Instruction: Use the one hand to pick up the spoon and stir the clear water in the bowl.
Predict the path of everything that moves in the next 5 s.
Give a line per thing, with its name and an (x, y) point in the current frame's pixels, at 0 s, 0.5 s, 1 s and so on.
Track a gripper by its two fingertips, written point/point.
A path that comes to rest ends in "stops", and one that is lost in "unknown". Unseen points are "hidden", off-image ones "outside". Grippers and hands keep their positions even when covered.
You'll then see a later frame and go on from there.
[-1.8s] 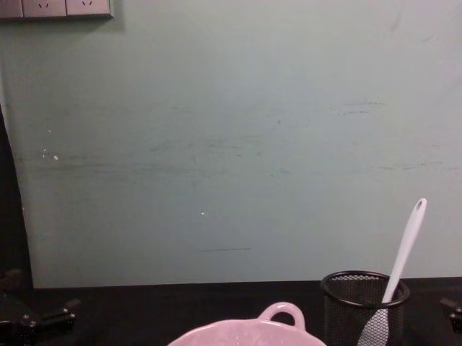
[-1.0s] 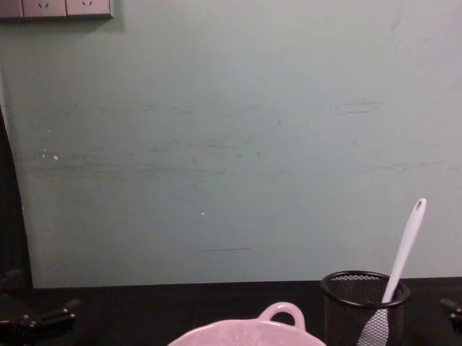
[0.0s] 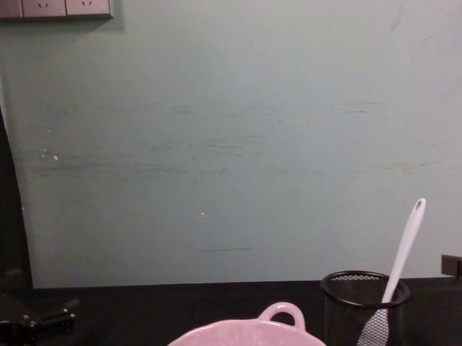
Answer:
white silicone spatula: (388, 292) (388, 292) (388, 292) (388, 292) (388, 292) (388, 292) (386, 283) (380, 251) (362, 185) (309, 173) (268, 234)
robot's right gripper: (447, 265)/outside (413, 237)/(457, 250) (390, 217)/(433, 234) (376, 217)/(418, 233) (376, 217)/(414, 232) (386, 221)/(406, 228) (396, 224)/(402, 226) (382, 187)/(388, 188) (366, 104)/(371, 105) (300, 87)/(305, 88) (252, 152)/(257, 150)

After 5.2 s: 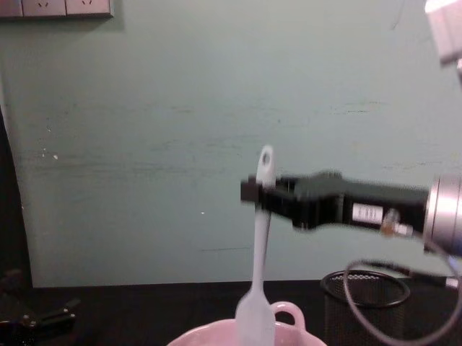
white silicone spatula: (258, 268) (256, 314) (236, 323) (224, 317) (237, 313) (250, 309) (250, 304) (229, 297) (207, 291) (248, 286) (253, 289)
robot's right gripper: (246, 192)/(251, 188) (246, 246)/(251, 241) (213, 256)/(218, 252) (191, 233)/(197, 230) (213, 215)/(219, 212) (243, 218)/(248, 214) (220, 243)/(226, 239) (174, 242)/(180, 239) (188, 215)/(194, 212) (230, 201)/(237, 199) (238, 210)/(244, 207)

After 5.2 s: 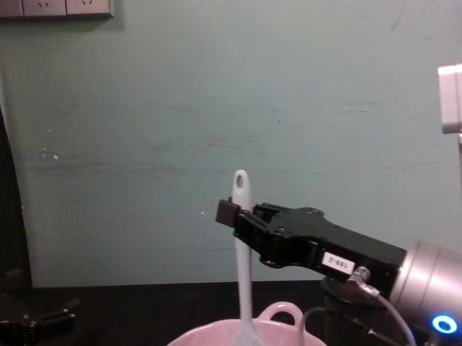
white silicone spatula: (245, 293) (207, 292) (210, 284) (246, 280) (260, 295) (225, 306) (237, 291) (250, 277) (247, 287) (241, 303) (228, 294)
robot's right gripper: (222, 209)/(228, 207) (183, 216)/(190, 213) (190, 209)/(197, 207) (231, 204)/(238, 202) (236, 219)/(243, 216) (202, 227)/(209, 224) (187, 219)/(194, 216) (228, 200)/(235, 198) (250, 206)/(257, 203) (218, 222)/(225, 219) (185, 224)/(192, 221)

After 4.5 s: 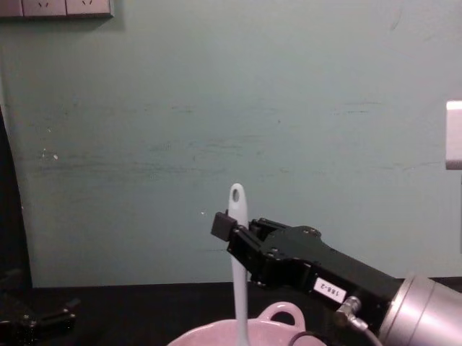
white silicone spatula: (241, 303) (228, 294) (216, 285) (239, 283) (251, 295) (215, 302) (218, 291) (246, 288) (268, 293) (283, 294) (291, 296)
robot's right gripper: (218, 222)/(225, 219) (185, 224)/(192, 221) (198, 211)/(206, 208) (242, 201)/(249, 199) (232, 212)/(240, 209) (190, 225)/(198, 222) (197, 220)/(204, 217) (235, 207)/(242, 205) (244, 217)/(251, 215) (260, 209)/(266, 209) (266, 211)/(271, 211)

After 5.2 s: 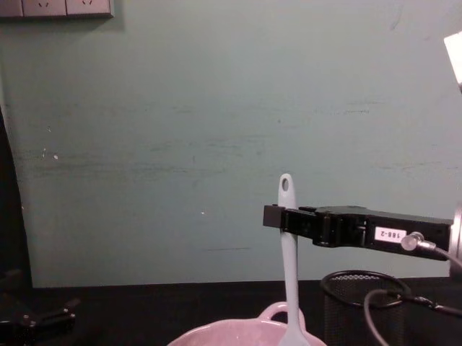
white silicone spatula: (292, 297) (304, 268) (319, 201) (357, 195) (380, 202) (381, 234) (383, 270) (382, 283) (381, 289) (380, 291) (381, 294)
robot's right gripper: (269, 215)/(274, 214) (281, 188)/(286, 187) (310, 124)/(316, 125) (370, 96)/(376, 99) (393, 134)/(398, 138) (394, 160)/(399, 164) (400, 198)/(405, 202) (396, 209)/(401, 213) (396, 216)/(401, 219) (392, 220)/(398, 223) (383, 215)/(402, 226)

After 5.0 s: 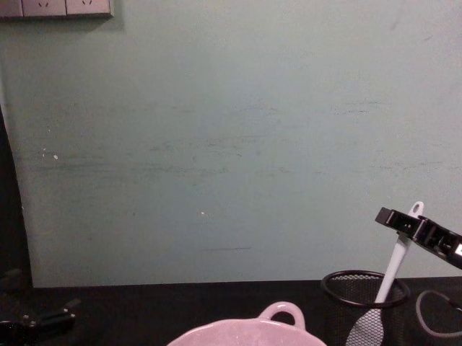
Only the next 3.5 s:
robot's right gripper: (383, 215)/(402, 226) (375, 211)/(413, 231) (391, 215)/(432, 231) (428, 224)/outside (456, 241)/outside (451, 248)/outside stops

